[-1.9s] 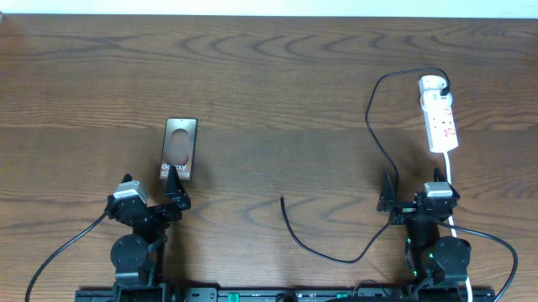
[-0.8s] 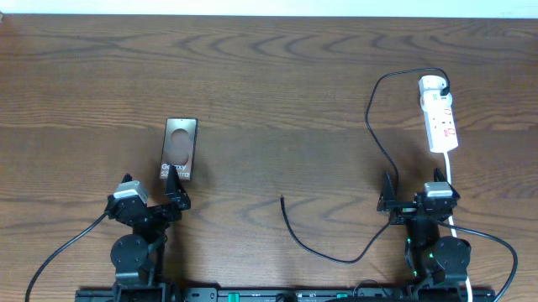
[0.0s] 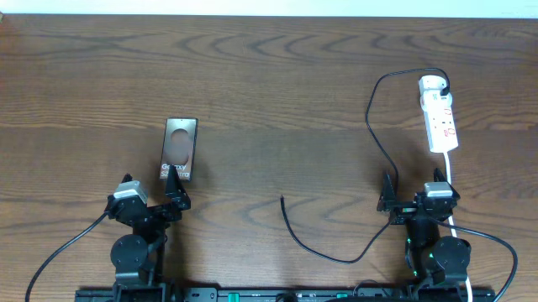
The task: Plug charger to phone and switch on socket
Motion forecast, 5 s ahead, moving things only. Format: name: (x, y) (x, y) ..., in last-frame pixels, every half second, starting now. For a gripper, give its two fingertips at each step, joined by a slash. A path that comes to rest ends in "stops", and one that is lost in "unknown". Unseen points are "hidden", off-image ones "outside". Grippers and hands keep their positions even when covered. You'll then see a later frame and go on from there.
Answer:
robot's left gripper: (132, 176)/(173, 168) (132, 176)/(173, 168) (132, 176)/(173, 168) (132, 176)/(173, 168) (139, 174)/(179, 168) (123, 109)/(169, 96) (148, 109)/(179, 102) (145, 112)/(187, 106) (148, 113)/(189, 114) (157, 129)/(195, 130) (159, 133)/(196, 134)

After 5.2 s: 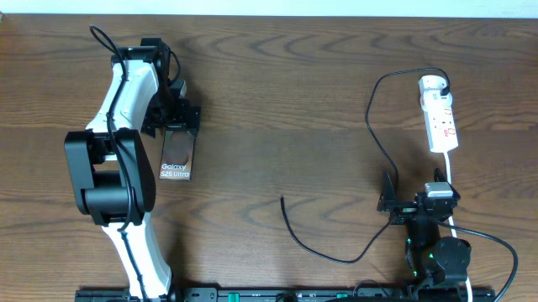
robot's left gripper: (159, 134)/(196, 134) (160, 142)/(197, 142) (160, 141)/(197, 141) (161, 150)/(197, 150) (158, 140)/(196, 140) (158, 135)/(196, 137) (160, 137)/(196, 139) (161, 138)/(197, 140) (162, 149)/(198, 151) stops

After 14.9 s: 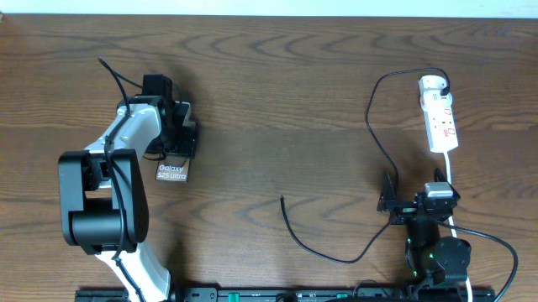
Galaxy smartphone: (176, 150) (172, 143) (183, 136) (213, 134) (231, 131) (238, 126) (240, 124) (239, 124) (235, 126) (230, 129) (229, 132)
robot's left gripper: (166, 149)/(192, 153) (162, 141)/(189, 145) (172, 136)/(199, 135) (206, 140)/(226, 125) (231, 142)/(238, 113) (240, 142)/(241, 108) (243, 141)/(242, 106) (242, 141)/(241, 107) (236, 143)/(236, 110) (231, 144)/(232, 112) (225, 147)/(226, 115)
robot's right gripper: (388, 172)/(434, 170) (388, 172)/(434, 170) (388, 172)/(434, 170) (388, 172)/(434, 170) (388, 172)/(434, 170) (388, 172)/(434, 170) (388, 172)/(434, 170) (384, 172)/(430, 170) (386, 162)/(433, 156) (349, 106)/(382, 105) (282, 114)/(302, 117)

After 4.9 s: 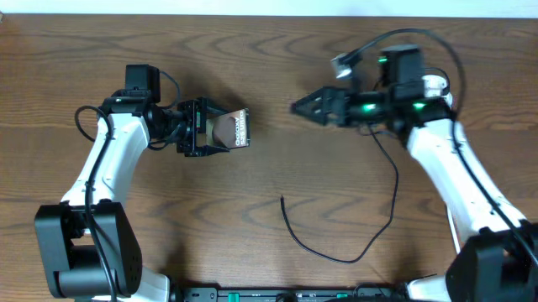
Galaxy smartphone: (227, 130) (235, 138) (249, 137) (263, 135) (270, 135) (273, 134) stops
robot's left gripper: (227, 145)/(228, 114) (231, 153)/(233, 123) (244, 151)/(247, 121) (258, 154)/(261, 124) (266, 150)/(267, 119) (268, 150)/(269, 119) stops
robot's right gripper: (294, 107)/(313, 111) (263, 127)/(289, 126) (263, 128)/(291, 126) (254, 136)/(282, 132) (257, 134)/(283, 131) (258, 134)/(281, 133) (259, 134)/(279, 134) (261, 133)/(277, 134) (264, 137)/(279, 138) (267, 136)/(282, 137) (269, 136)/(280, 137)

